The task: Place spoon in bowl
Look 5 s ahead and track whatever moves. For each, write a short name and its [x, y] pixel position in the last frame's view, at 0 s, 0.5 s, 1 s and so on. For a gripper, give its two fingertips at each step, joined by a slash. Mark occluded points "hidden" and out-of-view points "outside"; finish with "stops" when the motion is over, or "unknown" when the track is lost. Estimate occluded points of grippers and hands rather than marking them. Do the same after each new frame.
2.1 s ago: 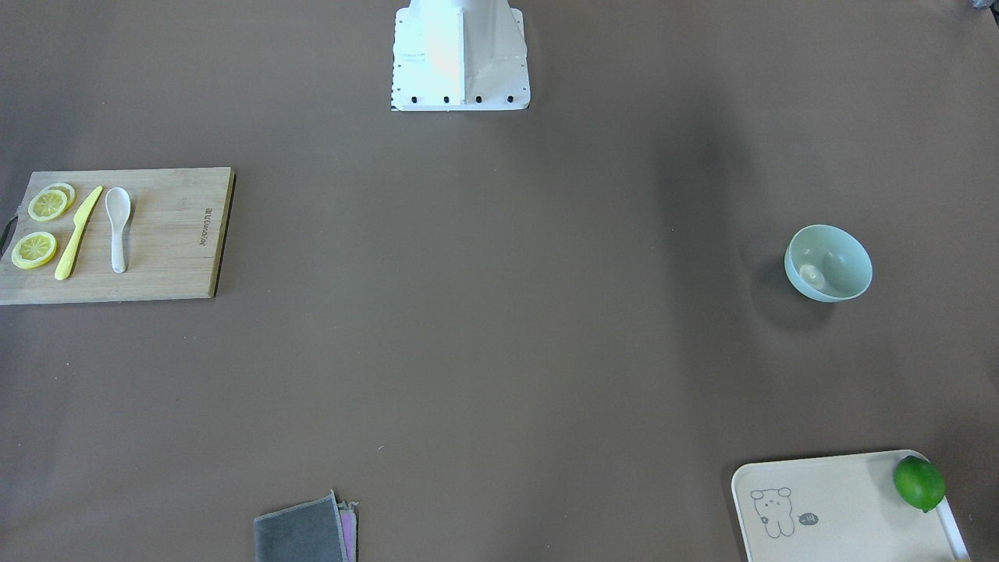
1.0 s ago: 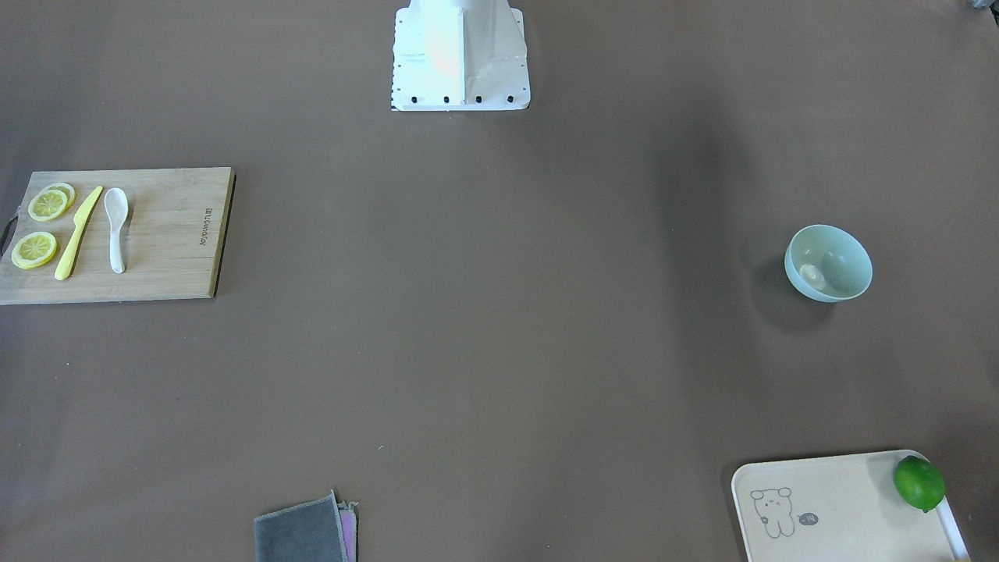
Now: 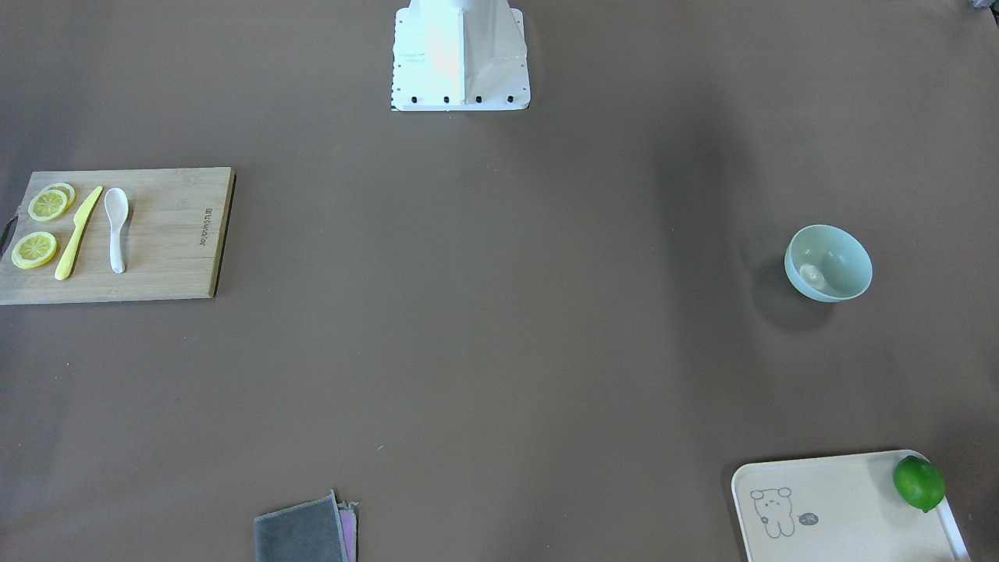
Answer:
robot's left gripper: outside outside outside outside outside outside outside/[980, 230] [963, 266]/[917, 257] [911, 268]/[867, 258] [883, 264]/[840, 255] [866, 264]/[840, 258]

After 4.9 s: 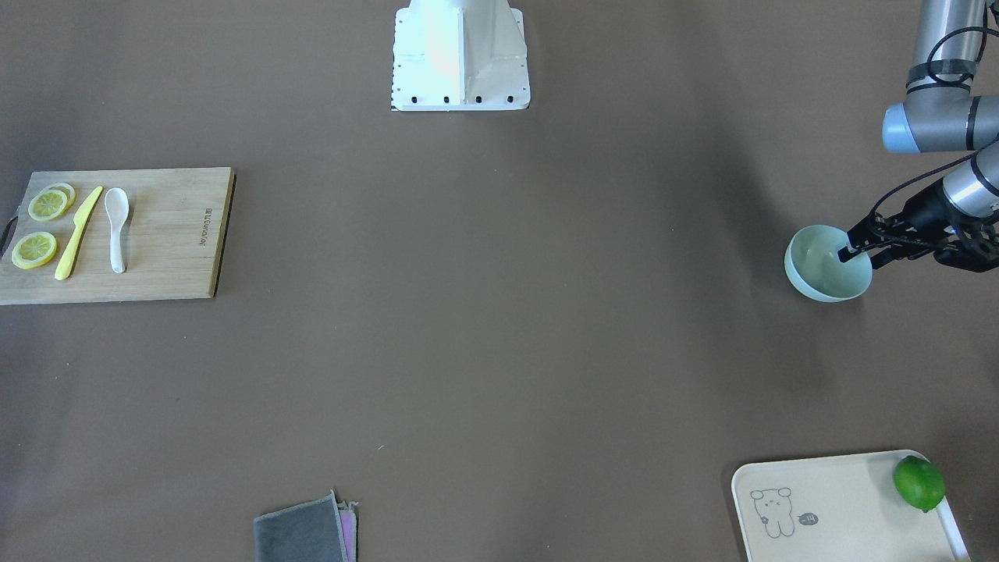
pale green bowl: [827, 264] [830, 256] [754, 261] [620, 274] [485, 287] stops
robot's left gripper: [874, 264]/[840, 256] [845, 260]/[841, 259] [846, 272]/[844, 272] [663, 300]/[661, 300] [516, 281]/[513, 281] [512, 279]/[509, 279] [530, 276]/[511, 277] [612, 286]/[552, 282] [710, 319]/[643, 313] stops
robot's right gripper: outside outside outside outside outside outside outside [39, 291]/outside [130, 258]/[76, 262] [153, 242]/[101, 248] [149, 244]/[115, 248]

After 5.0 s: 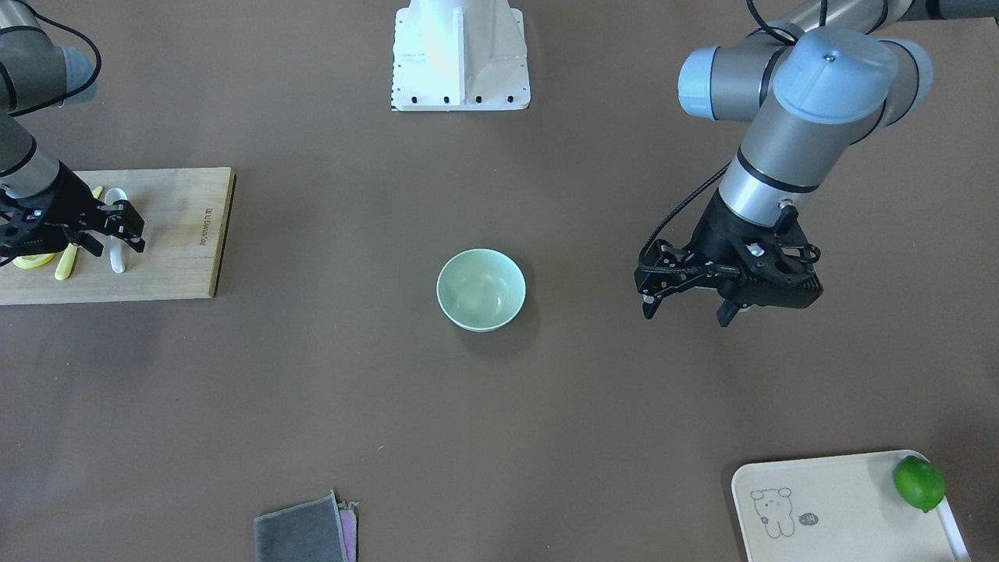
white spoon: [117, 226] [123, 228] [133, 225] [161, 226] [294, 246] [428, 266] [469, 267] [472, 273] [465, 283] [470, 296] [475, 309]
robot's left gripper: [716, 321]/[648, 313] [715, 321]/[647, 313] [714, 320]/[646, 312] [712, 316]/[645, 308] [742, 322]/[676, 316] [780, 328]/[713, 326] [796, 328]/[731, 328] [801, 329]/[736, 329] [801, 332]/[736, 331] [804, 332]/[739, 331] [851, 337]/[786, 335]
robot's right gripper: [149, 244]/[115, 248] [141, 246]/[131, 248] [142, 240]/[138, 241] [172, 256]/[168, 257] [277, 287]/[273, 287] [416, 294]/[412, 294] [474, 283]/[470, 284] [466, 292]/[462, 293] [473, 298]/[457, 300] [479, 294]/[432, 300] [311, 319]/[254, 326]

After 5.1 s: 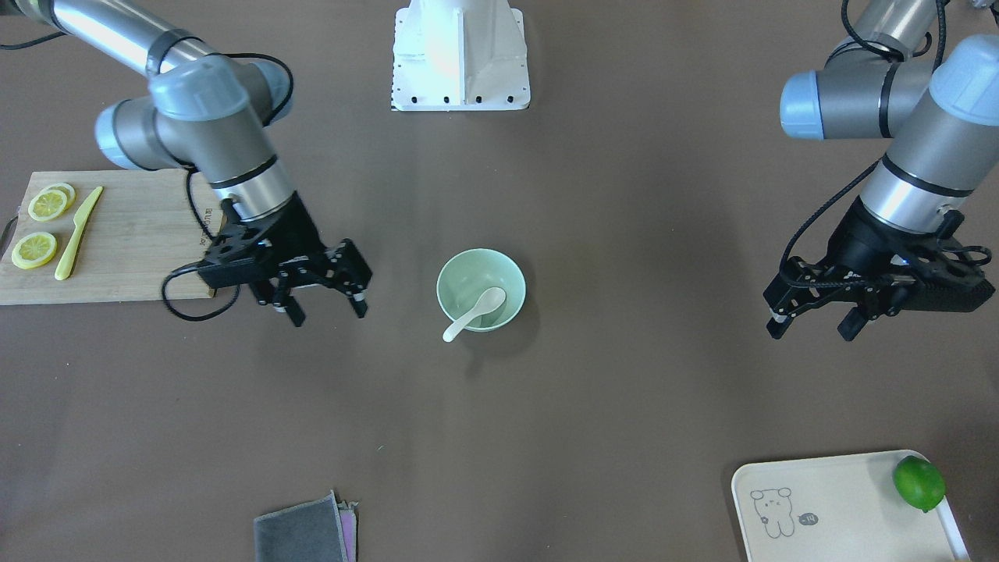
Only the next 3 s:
robot's left gripper: [872, 339]/[806, 339] outside/[938, 316] outside outside outside outside outside
robot's right gripper: [247, 327]/[188, 333] [39, 314]/outside outside outside outside outside outside

